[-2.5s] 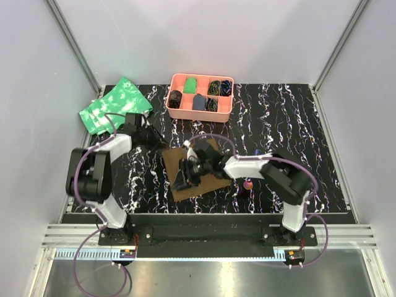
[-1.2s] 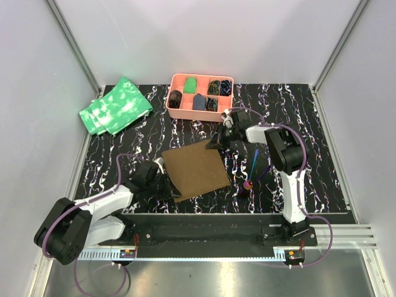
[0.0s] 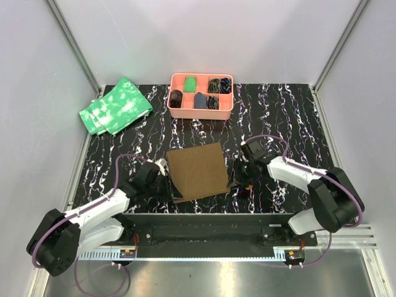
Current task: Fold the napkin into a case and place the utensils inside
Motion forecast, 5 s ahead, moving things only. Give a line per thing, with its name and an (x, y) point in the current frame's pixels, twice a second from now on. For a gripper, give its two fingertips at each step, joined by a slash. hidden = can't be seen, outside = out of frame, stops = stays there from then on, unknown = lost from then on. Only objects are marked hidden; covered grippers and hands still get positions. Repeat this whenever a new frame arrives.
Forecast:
robot's left gripper: (180, 197)/(182, 196) (180, 198)/(182, 197) (179, 199)/(181, 198) (177, 201)/(179, 200) (177, 201)/(178, 200) (175, 203)/(176, 202) (171, 194)/(175, 192) (177, 187)/(181, 185) (178, 183)/(181, 181) (176, 187)/(179, 186) (177, 187)/(179, 185)
robot's right gripper: (228, 186)/(231, 187) (228, 187)/(228, 187) (226, 182)/(226, 182) (192, 158)/(192, 158) (178, 154)/(178, 154) (174, 150)/(174, 150) (173, 150)/(173, 150) (173, 151)/(173, 151) (170, 149)/(175, 151) (194, 142)/(196, 143) (212, 147)/(212, 147)

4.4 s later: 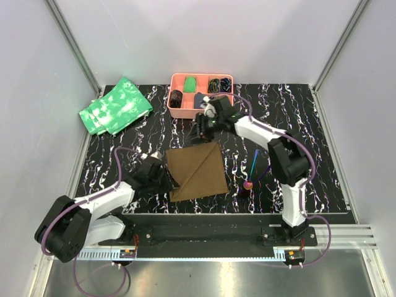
robot's left gripper: (176, 187)/(179, 186) (177, 187)/(179, 185) (178, 185)/(181, 183) (182, 183)/(185, 182) (178, 186)/(181, 185) (177, 189)/(180, 187) (176, 193)/(179, 191) (177, 193)/(179, 192) (176, 193)/(178, 192) (170, 188)/(181, 183) (159, 166)/(173, 160)
robot's right gripper: (187, 141)/(191, 143) (211, 148)/(211, 149) (216, 140)/(218, 141) (215, 142)/(217, 143) (217, 140)/(221, 141) (198, 149)/(201, 151) (193, 170)/(195, 172) (188, 174)/(189, 175) (203, 159)/(205, 160) (214, 144)/(220, 146) (192, 173)/(200, 172)

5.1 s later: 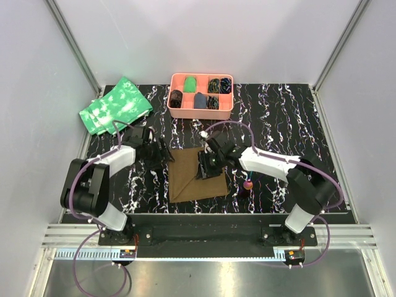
brown cloth napkin: (197, 174) (197, 174) (199, 170) (200, 167) (200, 166) (200, 166) (200, 166) (200, 166) (200, 166) (199, 166) (196, 166)
robot's left gripper: (161, 166)/(174, 160) (165, 158)/(175, 153) (168, 158)/(172, 155) (163, 160)/(172, 154) (150, 158)/(159, 150) (150, 163)/(159, 155) (150, 164)/(159, 155) (149, 166)/(159, 155) (165, 172)/(174, 161) (169, 167)/(175, 158) (171, 162)/(172, 161)
robot's right gripper: (197, 179)/(202, 178) (199, 185)/(200, 185) (204, 179)/(204, 179) (198, 179)/(207, 176) (183, 192)/(192, 187) (184, 195)/(190, 191) (185, 198)/(191, 193) (189, 195)/(190, 194) (190, 194)/(190, 194) (188, 189)/(188, 189) (188, 190)/(188, 190)

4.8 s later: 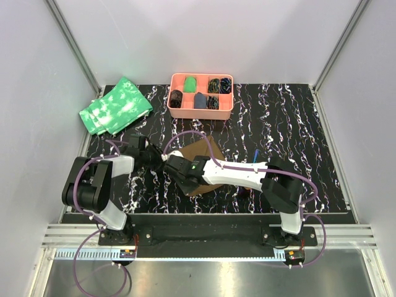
brown cloth napkin: (199, 166) (188, 165) (110, 163) (134, 179) (156, 181) (169, 181) (169, 181) (169, 181) (171, 180) (178, 180) (183, 179)
robot's left gripper: (171, 164)/(174, 160) (163, 156)/(163, 156) (106, 132)/(106, 132) (160, 161)/(160, 161) (184, 161)/(184, 161) (186, 138)/(199, 133) (179, 174)/(190, 171) (190, 187)/(201, 187) (196, 193)/(202, 194) (207, 196)/(208, 196) (206, 189)/(215, 190)
robot's right gripper: (188, 189)/(188, 189) (180, 191)/(180, 191) (109, 187)/(109, 187) (164, 201)/(164, 201) (183, 200)/(183, 200) (200, 194)/(211, 195) (193, 161)/(205, 161) (192, 158)/(201, 159) (198, 160)/(198, 160) (201, 157)/(201, 157) (206, 152)/(210, 153)

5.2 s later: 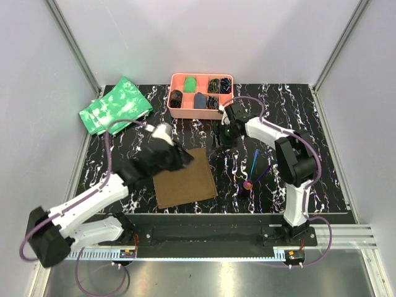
brown cloth napkin: (184, 178) (184, 178) (186, 175) (188, 173) (191, 170) (191, 170) (190, 170) (193, 173) (198, 177) (202, 176) (205, 175)
robot's left gripper: (187, 160)/(194, 159) (167, 156)/(168, 155) (159, 157)/(160, 157) (156, 156)/(157, 155) (139, 145)/(145, 140) (125, 149)/(133, 143) (129, 153)/(136, 147) (128, 153)/(136, 147) (140, 159)/(147, 153) (152, 161)/(161, 153) (164, 164)/(173, 153)
robot's right gripper: (212, 149)/(222, 149) (206, 146)/(206, 146) (202, 149)/(202, 149) (205, 148)/(205, 148) (205, 144)/(217, 143) (164, 167)/(177, 165) (161, 171)/(172, 168) (168, 173)/(168, 173) (176, 179)/(176, 179) (184, 173)/(184, 173) (186, 170)/(186, 170)

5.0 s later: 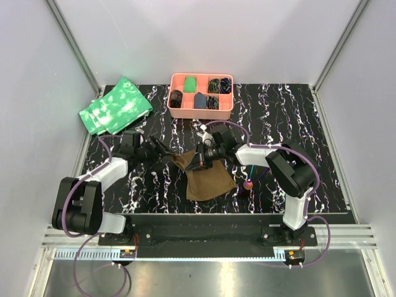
brown cloth napkin: (205, 175) (205, 175) (206, 177) (202, 179) (199, 177) (197, 177) (195, 178) (191, 182) (191, 180) (196, 179) (194, 174)
robot's left gripper: (165, 164)/(174, 153) (169, 158)/(177, 148) (177, 154)/(177, 154) (174, 157)/(174, 157) (171, 161)/(171, 161) (169, 162)/(169, 162) (167, 163)/(167, 163) (159, 163)/(159, 163) (163, 158)/(163, 158) (168, 157)/(168, 157) (167, 153)/(167, 153)
robot's right gripper: (186, 170)/(186, 170) (187, 171)/(187, 171) (189, 174)/(189, 174) (174, 190)/(186, 185) (183, 205)/(191, 199) (182, 208)/(190, 201) (187, 203)/(187, 203) (173, 206)/(173, 206) (178, 204)/(178, 204) (186, 202)/(186, 202) (191, 201)/(192, 201)

